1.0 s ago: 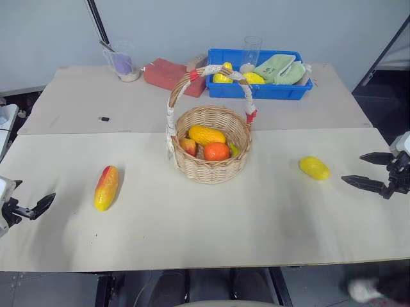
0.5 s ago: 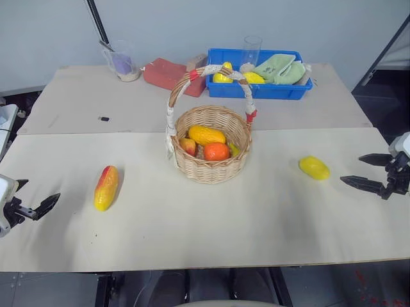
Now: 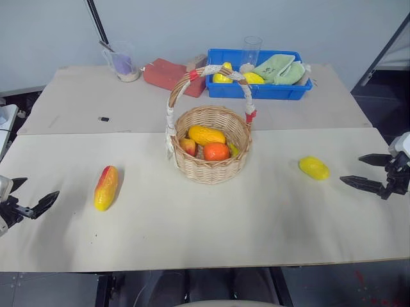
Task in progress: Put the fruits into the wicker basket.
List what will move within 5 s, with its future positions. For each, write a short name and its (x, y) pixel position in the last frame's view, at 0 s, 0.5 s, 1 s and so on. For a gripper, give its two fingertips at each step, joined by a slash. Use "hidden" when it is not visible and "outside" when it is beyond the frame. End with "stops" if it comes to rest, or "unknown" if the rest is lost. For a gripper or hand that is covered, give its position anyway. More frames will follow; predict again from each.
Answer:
red and yellow mango: (106, 188) (108, 187) (109, 186) (129, 174) (196, 135) (212, 142) (204, 152) (202, 152) (201, 153) (203, 154) (200, 154)
yellow lemon: (315, 168) (315, 168) (316, 169) (316, 169) (316, 169) (316, 169) (316, 169) (306, 161) (267, 147) (209, 138) (191, 141)
left gripper: (60, 191)/(28, 178) (84, 189)/(57, 180) (109, 187)/(87, 182) (142, 179)/(123, 172) (208, 145)/(191, 125) (230, 150)/(217, 119) (224, 180)/(219, 140) (209, 188)/(206, 149) (189, 187)/(182, 150) (184, 183)/(175, 147) (187, 180)/(178, 142)
right gripper: (340, 178)/(358, 159) (310, 174)/(323, 147) (281, 169)/(287, 136) (270, 167)/(274, 131) (284, 163)/(295, 128) (294, 162)/(310, 133) (308, 174)/(325, 158) (299, 170)/(311, 157) (267, 157)/(280, 138) (225, 145)/(240, 122) (241, 130)/(261, 109)

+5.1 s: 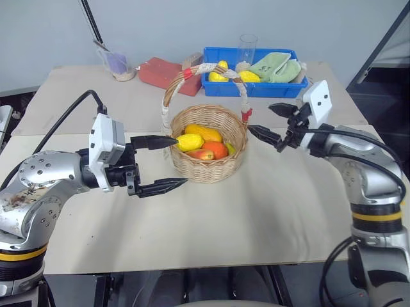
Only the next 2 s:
red and yellow mango: (199, 154) (201, 154) (222, 139) (247, 122) (262, 111)
yellow lemon: (189, 143) (192, 142) (219, 130) (252, 116) (272, 108)
wicker basket: (208, 136) (210, 136) (236, 128) (268, 120) (287, 116)
left gripper: (188, 179)/(179, 141) (190, 180)/(179, 142) (191, 173)/(180, 136) (194, 164)/(182, 130) (184, 161)/(168, 132)
right gripper: (247, 127)/(268, 107) (236, 116)/(249, 109) (262, 116)/(274, 111) (291, 117)/(307, 113) (315, 126)/(332, 120)

